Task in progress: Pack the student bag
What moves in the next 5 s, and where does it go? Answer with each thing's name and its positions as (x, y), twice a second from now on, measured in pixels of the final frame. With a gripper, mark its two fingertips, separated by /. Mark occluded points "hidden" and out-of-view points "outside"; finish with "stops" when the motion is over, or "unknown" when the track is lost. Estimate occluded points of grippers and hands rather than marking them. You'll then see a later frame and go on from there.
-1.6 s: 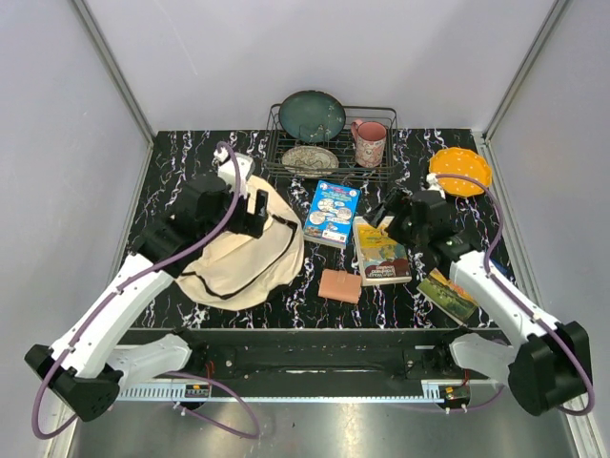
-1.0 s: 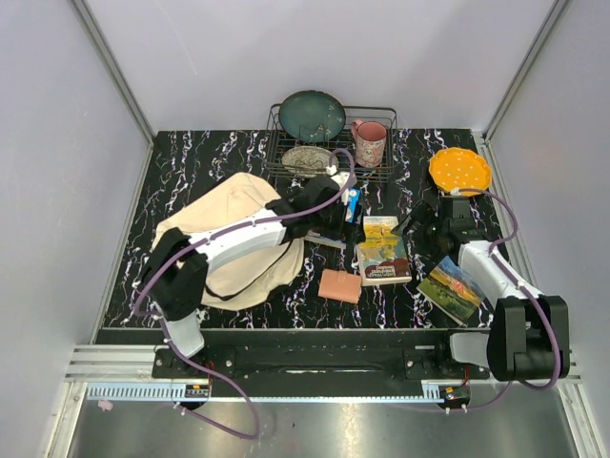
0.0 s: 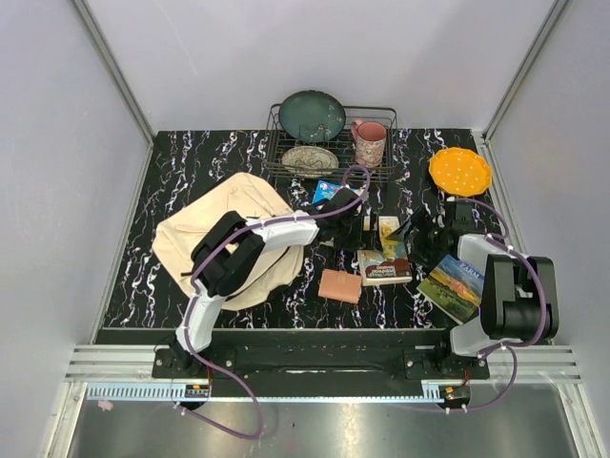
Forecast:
yellow paperback book: (382, 251) (381, 247) (380, 244) (380, 243) (381, 208) (387, 198) (387, 197) (380, 198) stops
robot's left gripper: (357, 250)/(382, 250) (360, 247)/(368, 247) (371, 239)/(385, 239) (381, 239)/(384, 239) (376, 208)/(379, 207) (381, 193)/(384, 192) (377, 193)/(384, 190) (348, 183)/(371, 179) (357, 185)/(377, 180) (367, 189)/(381, 181) (374, 191)/(382, 181)
robot's right gripper: (389, 238)/(406, 256) (396, 243)/(403, 251) (392, 250)/(397, 255) (389, 245)/(400, 259) (399, 225)/(411, 246) (390, 212)/(397, 230) (390, 213)/(390, 216) (387, 215)/(387, 217) (386, 205)/(385, 207) stops

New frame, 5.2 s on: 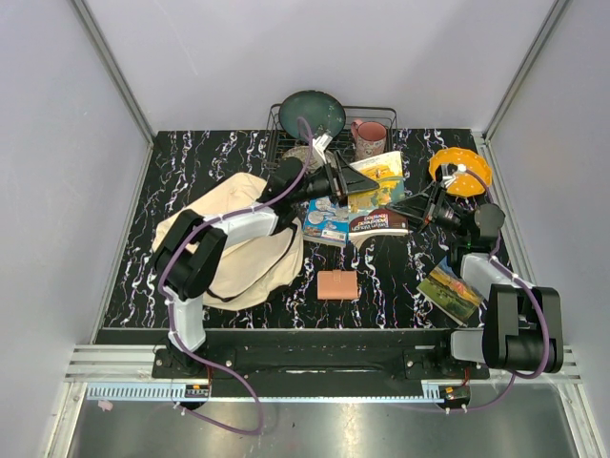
yellow paperback book: (376, 197) (379, 193) (381, 190) (380, 189) (374, 188) (365, 187) (358, 184) (360, 190) (379, 209) (374, 216) (372, 219)
robot's left gripper: (371, 196)/(379, 186) (365, 200)/(371, 190) (373, 200)/(376, 188) (378, 190)/(378, 188) (367, 186)/(371, 184) (358, 184)/(363, 181) (352, 182)/(357, 179) (331, 191)/(354, 184) (268, 205)/(301, 212) (271, 242)/(298, 258) (280, 254)/(281, 255)
robot's right gripper: (386, 207)/(385, 209) (387, 204)/(385, 207) (389, 202)/(387, 205) (389, 204)/(388, 206) (388, 193)/(389, 203) (376, 199)/(377, 211) (369, 196)/(368, 205) (371, 199)/(372, 203) (384, 220)/(387, 224) (380, 225)/(384, 228) (379, 226)/(382, 230)

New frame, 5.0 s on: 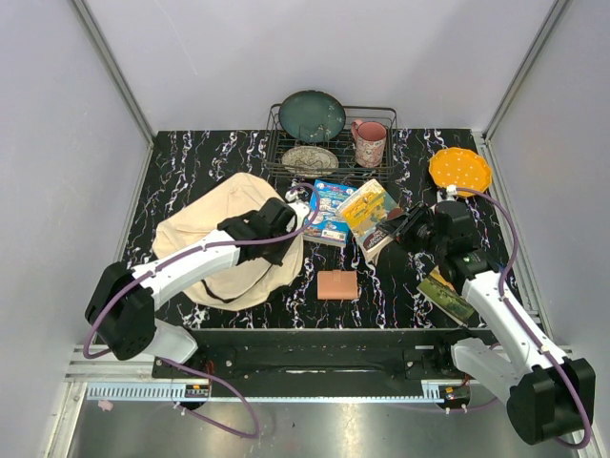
cream student bag: (234, 242) (237, 242) (245, 243) (248, 242) (247, 241) (248, 241) (250, 241) stops
yellow paperback book: (372, 219) (362, 224) (341, 213) (316, 203) (301, 242) (293, 243) (277, 249) (275, 255) (272, 254) (264, 237) hidden
robot's left gripper: (280, 254)/(282, 255) (275, 236)/(276, 236) (264, 214)/(265, 214) (254, 198)/(255, 198) (248, 192)/(249, 193) (260, 195)/(261, 195) (263, 195)/(264, 195) (262, 196)/(263, 196) (264, 195)/(265, 195) (266, 194)/(267, 194) (269, 197)/(270, 197)
robot's right gripper: (379, 226)/(382, 230) (371, 230)/(375, 233) (357, 220)/(359, 222) (337, 209)/(336, 213) (322, 243)/(322, 247) (307, 243)/(310, 246) (287, 247)/(291, 250) (288, 248)/(300, 258) (292, 252)/(295, 256) (278, 230)/(280, 233) (267, 209)/(269, 212)

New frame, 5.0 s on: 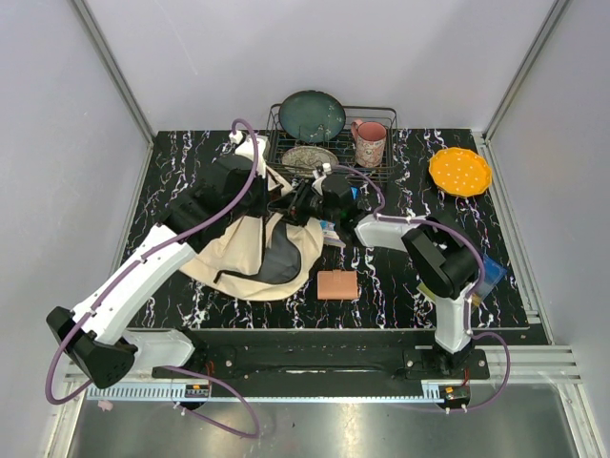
cream student bag: (253, 239) (251, 244) (253, 247) (257, 249) (257, 250) (256, 250) (243, 241) (227, 211) (227, 238) (233, 244) (233, 245)
yellow paperback book: hidden hidden hidden (264, 244) (267, 246) (267, 246) (251, 238) (228, 211) (227, 236) hidden hidden
robot's left gripper: (269, 197)/(270, 197) (268, 191)/(269, 191) (263, 191)/(264, 191) (255, 192)/(256, 193) (251, 197)/(252, 198) (252, 199)/(252, 199) (232, 187)/(233, 187) (201, 150)/(202, 150) (213, 172)/(214, 172) (205, 175)/(241, 182) (285, 163)/(313, 170)
robot's right gripper: (266, 208)/(268, 211) (252, 237)/(256, 239) (246, 233)/(258, 237) (264, 226)/(284, 229) (314, 218)/(333, 226) (314, 248)/(334, 255) (301, 246)/(301, 246) (265, 202)/(265, 202) (289, 259)/(289, 259) (322, 226)/(341, 235) (344, 218)/(362, 232)

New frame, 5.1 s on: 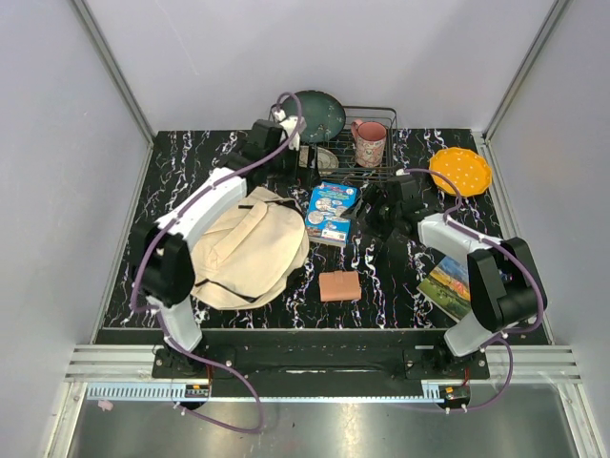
blue paperback book: (330, 214) (330, 214) (331, 214) (332, 215) (335, 213) (338, 211) (341, 214) (346, 212) (354, 199) (356, 199) (352, 203)
robot's left gripper: (293, 175)/(320, 181) (312, 189)/(337, 193) (309, 201)/(334, 203) (313, 209)/(326, 209) (322, 206)/(325, 205) (327, 203)/(332, 202) (335, 203)/(337, 203) (342, 207)/(344, 207) (344, 193)/(346, 192) (337, 188)/(347, 184) (323, 175)/(341, 177)
robot's right gripper: (344, 216)/(362, 230) (341, 210)/(358, 225) (341, 217)/(358, 232) (336, 216)/(351, 231) (339, 220)/(354, 234) (340, 220)/(354, 235) (340, 220)/(354, 235) (351, 223)/(366, 241) (354, 202)/(364, 218) (360, 202)/(362, 204) (350, 205)/(351, 205)

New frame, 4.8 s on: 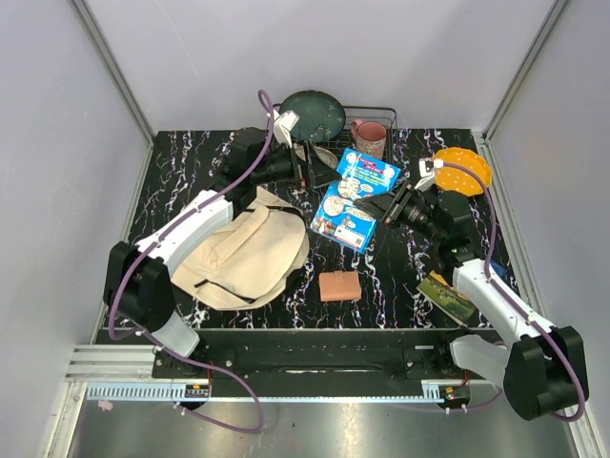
blue paperback book: (356, 200) (344, 207) (340, 205) (316, 196) (310, 189) (310, 192) (335, 199) (381, 214) (383, 225) (378, 228) (369, 225)
robot's left gripper: (323, 175)/(341, 176) (333, 171)/(345, 176) (340, 174)/(342, 176) (294, 171)/(297, 168) (287, 165)/(290, 162) (290, 173)/(293, 170) (280, 184)/(300, 173) (288, 231)/(317, 242) (278, 238)/(304, 254) (283, 245)/(286, 247) (274, 227)/(275, 228)
robot's right gripper: (356, 202)/(358, 203) (346, 209)/(346, 209) (342, 206)/(343, 206) (352, 213)/(361, 221) (335, 212)/(341, 223) (326, 206)/(328, 212) (334, 212)/(336, 214) (390, 226)/(394, 230) (389, 231)/(393, 235) (385, 233)/(389, 236) (370, 229)/(373, 233)

